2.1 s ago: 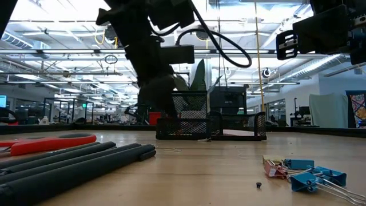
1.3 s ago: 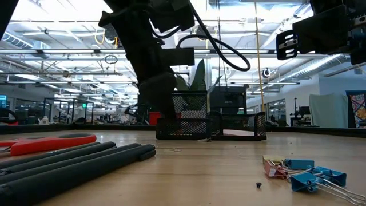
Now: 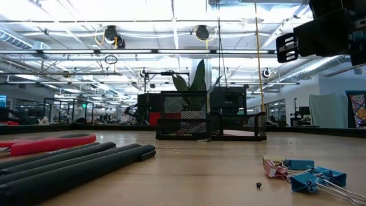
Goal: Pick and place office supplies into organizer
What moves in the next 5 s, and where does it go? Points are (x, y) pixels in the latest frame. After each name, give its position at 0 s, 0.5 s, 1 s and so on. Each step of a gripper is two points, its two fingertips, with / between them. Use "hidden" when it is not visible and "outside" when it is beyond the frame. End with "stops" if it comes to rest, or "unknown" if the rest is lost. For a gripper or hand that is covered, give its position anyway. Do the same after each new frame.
yellow binder clip: (273, 160) (273, 160) (273, 160) (273, 160) (273, 160) (273, 160) (273, 160) (273, 160) (273, 160) (272, 159) (251, 157)
robot's left gripper: outside outside (129, 3)/(129, 3) (143, 57)/(143, 57) (147, 54)/(147, 55) (145, 62)/(144, 62) (146, 60)/(145, 60) (145, 61)/(145, 61) stops
robot's right gripper: (295, 27)/(295, 27) (294, 18)/(294, 18) (302, 32)/(301, 32) (294, 52)/(293, 52) (289, 66)/(281, 68) (316, 61)/(279, 75) (299, 79)/(269, 88) (302, 119)/(266, 123) (282, 126)/(254, 126) (273, 144)/(246, 142) (252, 160)/(234, 154)

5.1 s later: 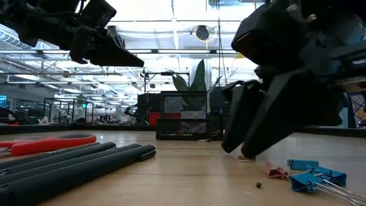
yellow binder clip: (246, 156) (262, 153) (262, 153) (262, 153) (262, 153) (260, 152) (255, 149) (250, 146) (241, 125) (229, 91) (220, 59)
robot's left gripper: (144, 64)/(144, 64) (144, 64)/(144, 64) (144, 64)/(144, 64) (144, 68)/(144, 68) (144, 71)/(143, 71) (143, 72)/(143, 72) stops
robot's right gripper: (249, 162)/(234, 156) (256, 137)/(236, 133) (290, 118)/(258, 119) (282, 123)/(251, 124) (271, 143)/(235, 139) (272, 155)/(235, 151) (277, 166)/(249, 162) (261, 155)/(252, 154) (201, 88)/(197, 87) (198, 61)/(194, 61) (221, 56)/(219, 57)

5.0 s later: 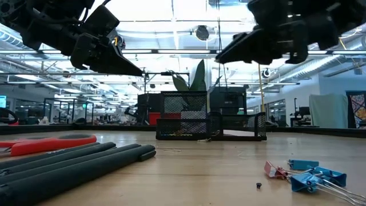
yellow binder clip: (218, 60) hidden hidden hidden (190, 134) stops
robot's left gripper: (143, 73)/(142, 73) (144, 71)/(143, 71) (143, 72)/(143, 73) (143, 73)/(142, 73) (143, 74)/(142, 74) (142, 73)/(142, 74) (142, 72)/(141, 73) (143, 70)/(142, 70) (142, 58)/(140, 58) (178, 46)/(175, 44) (253, 72)/(253, 70)
robot's right gripper: (221, 57)/(218, 57) (206, 82)/(205, 81) (188, 107)/(189, 105) (191, 112)/(191, 110) (188, 101)/(188, 97) (220, 24)/(220, 24) (254, 38)/(254, 38) (262, 35)/(262, 35) (271, 39)/(271, 39) (270, 35)/(270, 35) (271, 23)/(270, 24)

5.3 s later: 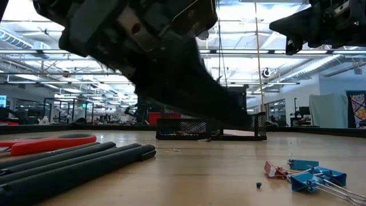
pink binder clip: (276, 171) (276, 171) (276, 171) (276, 171) (276, 171) (284, 168) (292, 166) (289, 165) (258, 163) (288, 158) (288, 158)
blue binder clip: (303, 165) (303, 165) (303, 165) (303, 165) (303, 165) (307, 165) (311, 164) (315, 164) stops
blue binder clip: (331, 176) (331, 176) (331, 176) (331, 176) (331, 176) (332, 177) (334, 177) (336, 178) stops
robot's left gripper: (245, 122)/(245, 121) (245, 120)/(245, 112) (254, 120)/(257, 109) (261, 157)/(266, 159) (265, 174)/(273, 181) (257, 177)/(260, 190) (259, 200)/outside (269, 189)/(269, 190) (233, 155)/(233, 155) (238, 61)/(237, 61) (240, 97)/(238, 98)
robot's right gripper: (271, 24)/(270, 25) (271, 26)/(270, 27) (271, 26)/(270, 27) (270, 28)/(270, 28) (270, 29)/(270, 30) (270, 30)/(270, 30) (270, 30)/(270, 30) (270, 32)/(270, 32) (270, 33)/(270, 33) (270, 33)/(270, 33) (271, 36)/(271, 37)

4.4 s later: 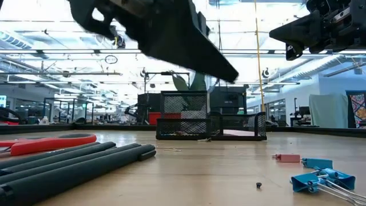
robot's left gripper: (235, 71)/(235, 71) (253, 84)/(252, 81) (196, 32)/(195, 32) (130, 19)/(130, 19) (122, 36)/(122, 36) (122, 35)/(122, 35) (122, 35)/(122, 35) (123, 34)/(122, 33) (123, 35)/(122, 33) (123, 35)/(122, 33) (122, 38)/(121, 37)
robot's right gripper: (270, 33)/(270, 33) (271, 34)/(270, 34) (268, 39)/(268, 40) (265, 23)/(265, 23) (288, 70)/(286, 71) (296, 104)/(264, 112) (315, 105)/(274, 111) (350, 101)/(289, 102) outside/(301, 128) (362, 127)/(293, 122) (345, 142)/(281, 134)

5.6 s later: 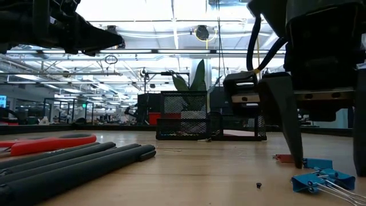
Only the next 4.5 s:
blue binder clip: (317, 164) (317, 164) (317, 164) (316, 164) (317, 164) (319, 164) (298, 107) (289, 77) (200, 42) (166, 95)
robot's right gripper: (340, 181)/(295, 173) (324, 182)/(285, 175) (340, 198)/(300, 191) outside/(316, 198) outside/(326, 202) (348, 198)/(325, 194) (300, 112)/(281, 110) (293, 68)/(276, 69) (205, 36)/(199, 38) (168, 92)/(168, 92)

